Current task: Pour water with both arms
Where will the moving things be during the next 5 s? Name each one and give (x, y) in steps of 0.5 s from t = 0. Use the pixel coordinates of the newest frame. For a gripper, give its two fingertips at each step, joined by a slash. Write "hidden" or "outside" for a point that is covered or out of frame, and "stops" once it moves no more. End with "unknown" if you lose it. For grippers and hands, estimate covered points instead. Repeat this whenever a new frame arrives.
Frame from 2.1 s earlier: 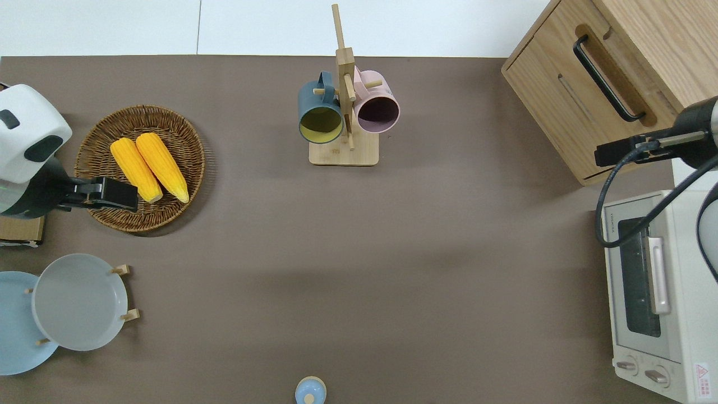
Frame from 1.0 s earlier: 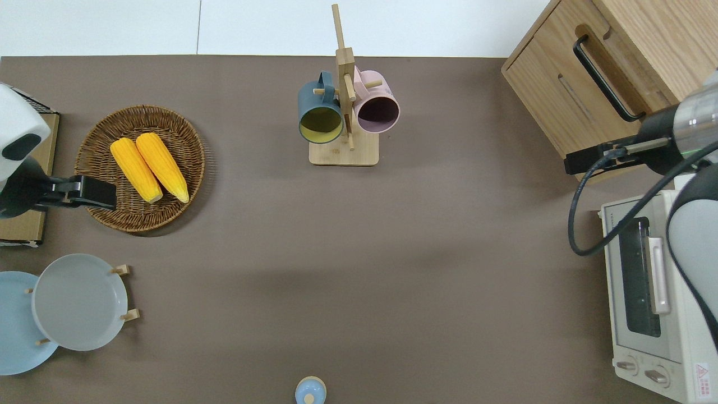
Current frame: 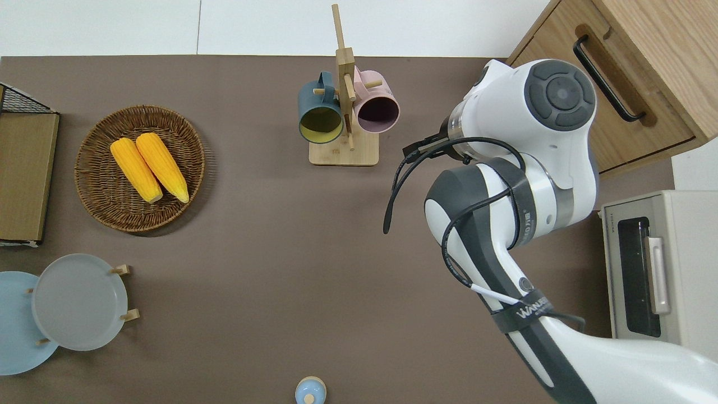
pink mug: (376, 103) (376, 103) (376, 103) (376, 102) (377, 97) (388, 89) (406, 85) (424, 85) (443, 95) (443, 137) (431, 196)
right gripper: (404, 148)/(408, 157) (388, 132)/(394, 144) (379, 119)/(386, 134) (381, 115)/(388, 129) (384, 111)/(390, 123) (396, 105)/(402, 115) (416, 99)/(421, 110) (435, 96)/(441, 107) (455, 102)/(461, 113) (452, 138)/(459, 144) (434, 189)/(442, 190)

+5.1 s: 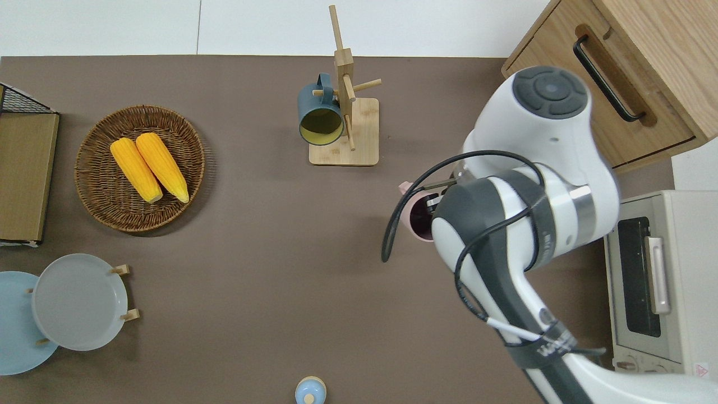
pink mug: (427, 212) (371, 229) (315, 245) (275, 255) (270, 254) (265, 252) stops
clear water bottle with dark base: hidden hidden hidden (18, 183) (56, 212) (94, 240) (131, 264) (169, 286) (206, 308) (224, 318) (239, 323)
left gripper: outside outside outside outside outside (96, 264)/(111, 231) (121, 277)/(139, 249) (157, 298)/(182, 276) (194, 318)/(224, 303) (211, 323)/(245, 313) (225, 323)/(260, 318)
right gripper: (429, 203)/(438, 202) (371, 220)/(379, 216) (313, 236)/(321, 231) (273, 246)/(281, 239) (268, 244)/(276, 237) (263, 241)/(271, 234) (311, 221)/(318, 221) (386, 193)/(391, 203) (461, 164)/(464, 185) (528, 151)/(529, 173) (578, 143)/(579, 162)

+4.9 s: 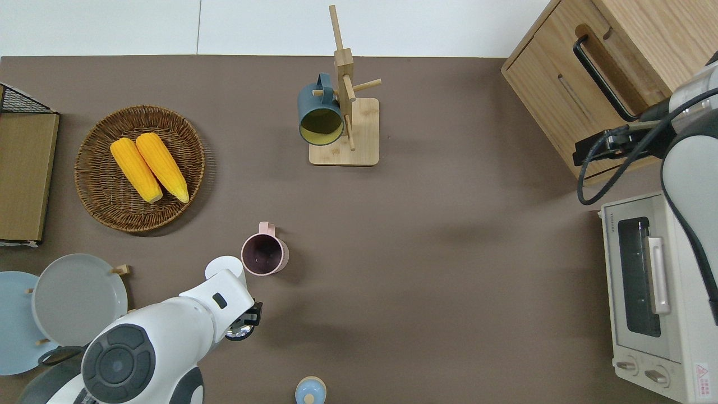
left gripper: (222, 325)/(257, 319) (232, 318)/(267, 317) (231, 311)/(269, 312) (230, 305)/(269, 307) (229, 302)/(268, 306) (227, 299)/(267, 304) (226, 295)/(267, 301) stops
right gripper: (576, 144)/(576, 164) (586, 143)/(588, 159) (587, 143)/(589, 159) (587, 144)/(589, 159) (594, 144)/(597, 159) (601, 145)/(605, 159) stops

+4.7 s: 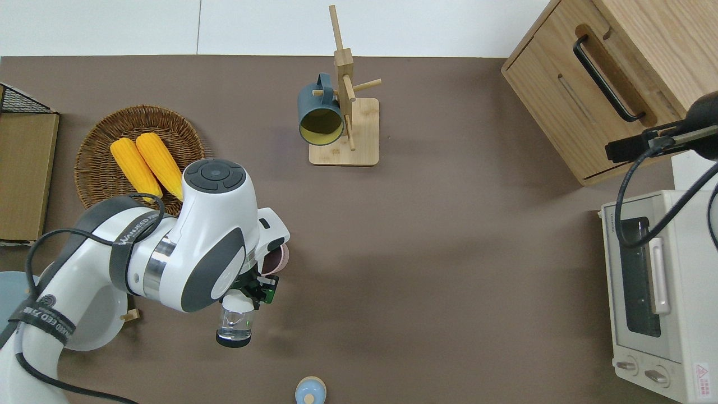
clear water bottle with dark base: (238, 312) (239, 313) (239, 315) (240, 316) (242, 315) (243, 314) (245, 314) (247, 320) (249, 325) (242, 323) (204, 290)
left gripper: (224, 288)/(266, 301) (224, 290)/(267, 302) (224, 292)/(267, 304) (223, 294)/(268, 305) (225, 294)/(270, 304) (226, 293)/(271, 304) (228, 294)/(273, 303) (229, 302)/(273, 307) (231, 310)/(274, 310) (226, 313)/(266, 307) (193, 295)/(224, 274)

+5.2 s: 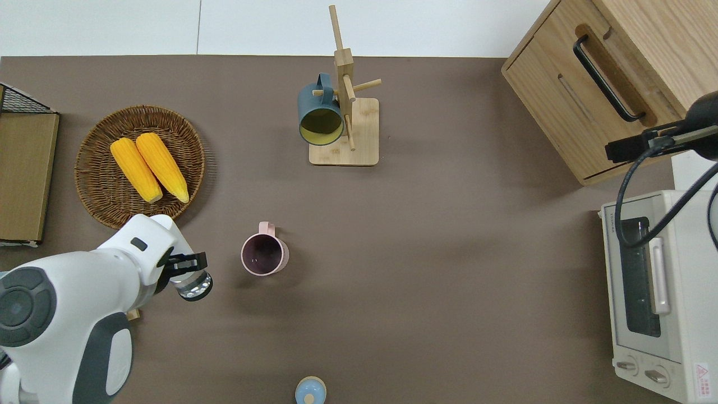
clear water bottle with dark base: (188, 277) (103, 225) (31, 174) (1, 156) hidden hidden hidden hidden hidden hidden hidden
left gripper: (179, 288)/(206, 261) (91, 237)/(110, 207) (16, 185)/(31, 150) outside outside outside outside outside outside outside outside

